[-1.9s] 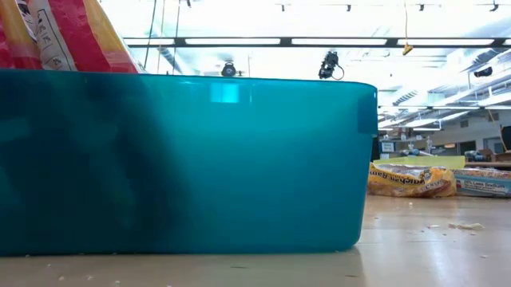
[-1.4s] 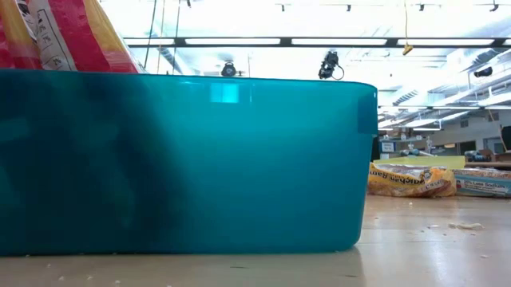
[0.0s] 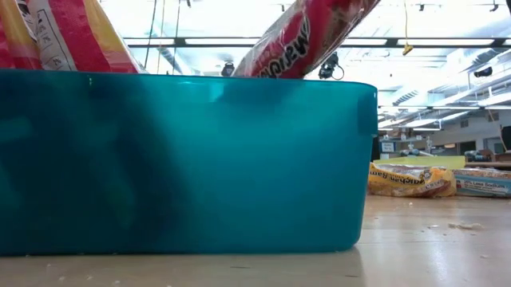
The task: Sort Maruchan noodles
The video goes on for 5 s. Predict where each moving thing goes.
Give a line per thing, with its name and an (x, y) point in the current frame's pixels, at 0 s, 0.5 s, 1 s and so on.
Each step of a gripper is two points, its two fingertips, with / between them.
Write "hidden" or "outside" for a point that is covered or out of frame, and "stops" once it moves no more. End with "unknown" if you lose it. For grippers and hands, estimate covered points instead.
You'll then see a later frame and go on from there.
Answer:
teal plastic bin: (180, 164) (209, 165) (238, 165) (267, 165) (286, 166) (286, 166) (292, 166) (320, 167) (313, 167) (309, 167) (307, 167)
red ramen packet: (20, 112) (77, 112) (134, 112) (183, 112) (212, 112) (210, 112) (188, 113) (166, 116) stops
red ramen packet: (108, 112) (156, 112) (204, 113) (247, 115) (274, 116) (272, 115) (253, 113) (235, 112) (229, 115) (227, 116) (225, 116)
red ramen packet: (302, 44) (319, 68) (336, 92) (356, 117) (371, 130) (365, 124) (333, 117) (294, 111) (295, 118) (293, 120) (291, 120)
robot's left gripper: outside outside (82, 177)/(72, 176) (104, 190)/(96, 189) (82, 204)/(73, 203) (112, 192)/(105, 190) (167, 180)/(164, 179) (178, 173)/(174, 171) (160, 140)/(156, 137) (79, 135)/(71, 132) (137, 122)/(130, 120)
robot's right gripper: outside (342, 44)/(344, 44) (304, 48)/(312, 51) (353, 27)/(358, 32) (393, 14)/(393, 18) (436, 131)/(431, 128) (325, 78)/(324, 78) (287, 74)/(287, 75) (290, 84)/(290, 85) (330, 51)/(329, 52) (319, 124)/(319, 124)

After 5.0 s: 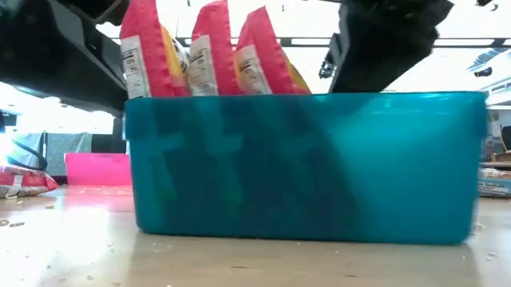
teal plastic bin: (307, 167) (290, 166) (273, 166) (267, 166) (279, 166) stops
red ramen packet: (163, 114) (150, 113) (138, 112) (133, 112) (143, 109) stops
red ramen packet: (225, 116) (209, 114) (193, 112) (187, 112) (204, 109) (210, 108) stops
red ramen packet: (291, 120) (274, 118) (257, 116) (251, 116) (269, 113) (276, 112) stops
robot's left gripper: (137, 122)/(130, 120) (125, 132)/(117, 130) (132, 131)/(124, 129) (105, 131)/(99, 130) (144, 195)/(139, 195) (141, 197)/(136, 197) (47, 157)/(39, 156) outside outside outside outside
robot's right gripper: (319, 124)/(319, 124) (343, 136)/(343, 137) (280, 105)/(280, 105) (338, 117)/(338, 118) (330, 157)/(330, 158) (316, 155)/(316, 155) (353, 93)/(353, 93) (344, 59)/(344, 60) (345, 67)/(345, 68) (348, 71)/(348, 71) (337, 46)/(337, 47)

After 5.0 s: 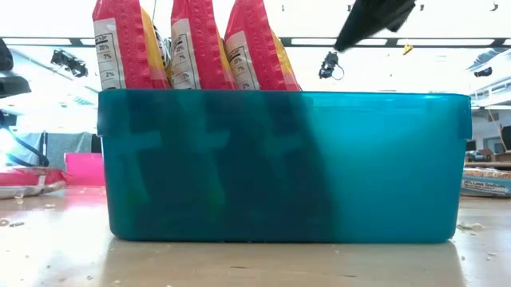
robot's left gripper: outside (106, 135)/(105, 136) (197, 145)/(194, 147) (203, 176)/(197, 181) (145, 136)/(134, 143) (173, 168)/(170, 174) (233, 154)/(235, 161) (164, 147)/(165, 151) (128, 169)/(128, 170) (120, 165)/(121, 165) (120, 165)/(121, 165)
robot's right gripper: (337, 46)/(337, 47) outside (272, 18)/(272, 18) (282, 52)/(281, 55) (243, 26)/(243, 39) (255, 41)/(255, 50) (247, 81)/(243, 82) (228, 75)/(228, 78) (195, 117)/(193, 118) (182, 154)/(177, 156) (196, 154)/(183, 153)

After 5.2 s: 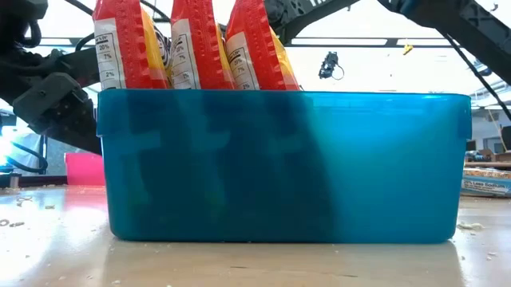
teal plastic bin: (283, 166) (283, 166) (283, 166) (283, 166) (283, 166) (282, 166) (282, 166) (279, 165) (275, 165) (250, 164) (258, 165)
red ramen packet: (141, 108) (141, 108) (141, 108) (141, 108) (141, 108) (141, 108) (141, 108) (141, 108) (136, 108) (102, 106) (121, 108)
red ramen packet: (209, 108) (209, 108) (209, 108) (209, 108) (209, 108) (207, 108) (206, 108) (208, 108) (203, 108) (171, 106) (188, 108)
red ramen packet: (276, 113) (276, 113) (276, 113) (276, 113) (276, 114) (274, 116) (273, 118) (275, 118) (270, 118) (243, 115) (255, 117)
red ramen packet: hidden hidden hidden hidden (310, 16) (327, 46) (344, 77) (359, 112) (356, 112) (336, 114) (343, 117)
robot's left gripper: (121, 165)/(121, 165) (122, 163)/(123, 163) (122, 163)/(123, 163) (120, 145)/(121, 144) (125, 102)/(113, 89) (119, 89)/(102, 73) (118, 89)/(101, 72) (118, 89)/(102, 72) (111, 126)/(91, 114) (109, 126)/(87, 114) (83, 123)/(54, 113)
robot's right gripper: (203, 163)/(189, 161) (202, 179)/(193, 176) (191, 171)/(191, 170) (177, 10)/(178, 10) outside (308, 4)/(308, 4) (299, 47)/(299, 52) outside/(321, 24) (361, 109)/(345, 114) (337, 127)/(323, 135) (316, 154)/(315, 155)

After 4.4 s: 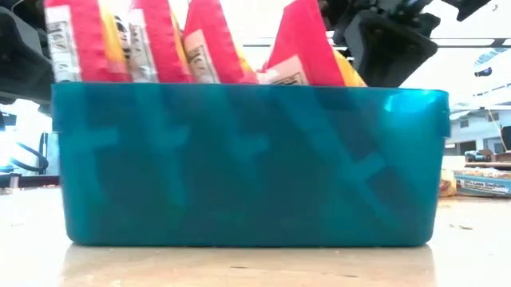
teal plastic bin: (249, 164) (257, 165) (265, 165) (269, 166) (267, 167) (267, 167) (267, 167) (243, 167) (214, 167) stops
red ramen packet: (99, 105) (118, 108) (138, 110) (149, 113) (148, 119) (148, 119) (148, 119) (136, 121) (120, 124) stops
red ramen packet: (169, 105) (186, 108) (202, 110) (212, 113) (204, 119) (204, 119) (204, 119) (191, 122) (173, 127) stops
red ramen packet: (241, 115) (254, 117) (266, 118) (271, 120) (260, 124) (260, 124) (260, 124) (243, 128) (221, 132) stops
red ramen packet: (335, 113) (342, 117) (350, 121) (350, 122) (337, 128) (337, 128) (337, 128) (310, 133) (277, 139) stops
yellow ramen packet: (409, 180) (409, 180) (409, 180) (409, 180) (409, 180) (409, 180) (409, 180) (403, 179) (396, 177) (370, 116) (360, 125)
blue ramen packet: (484, 183) (484, 183) (484, 183) (484, 183) (484, 183) (484, 183) (484, 183) (476, 183) (467, 183) (463, 182) (463, 182)
robot's left gripper: (110, 126)/(89, 114) (82, 123)/(52, 113) (93, 128)/(68, 123) (75, 126)/(59, 121) (83, 100)/(69, 95) (103, 92)/(93, 89) (91, 106)/(80, 104) stops
robot's right gripper: (344, 128)/(329, 137) (316, 153)/(314, 154) (340, 96)/(327, 102) (340, 159)/(328, 160) (335, 78)/(325, 87) (335, 112)/(336, 112) (411, 156)/(405, 150) (402, 189)/(398, 174) (388, 168)/(388, 167) (372, 85)/(372, 85) (346, 96)/(346, 96)

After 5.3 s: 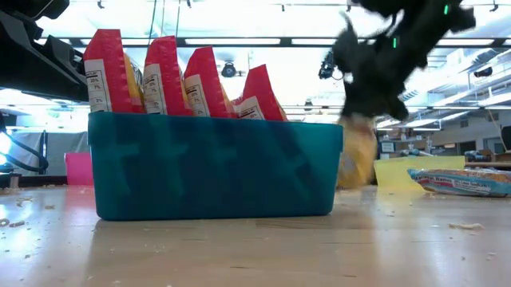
yellow ramen packet: (351, 154) (377, 178) (377, 178) (364, 151) (351, 124) (378, 122) (402, 135) (399, 145) (391, 153) (394, 150) (399, 151)
robot's left gripper: (92, 107)/(80, 104) (91, 108)/(80, 105) (91, 108)/(80, 105) (90, 109)/(79, 106) (90, 112)/(79, 109) (86, 112)/(75, 109) (86, 113)/(74, 109) (91, 113)/(80, 111) (109, 120)/(100, 119) (108, 122)/(99, 120) (103, 122)/(93, 120)
robot's right gripper: (334, 136)/(334, 136) (387, 165)/(391, 159) (337, 169)/(345, 163) (358, 194)/(362, 185) (350, 121)/(350, 121) (378, 90)/(378, 90) (408, 113)/(408, 113) (408, 128)/(408, 128) (387, 133)/(388, 133) (392, 124)/(392, 124) (406, 129)/(407, 129)

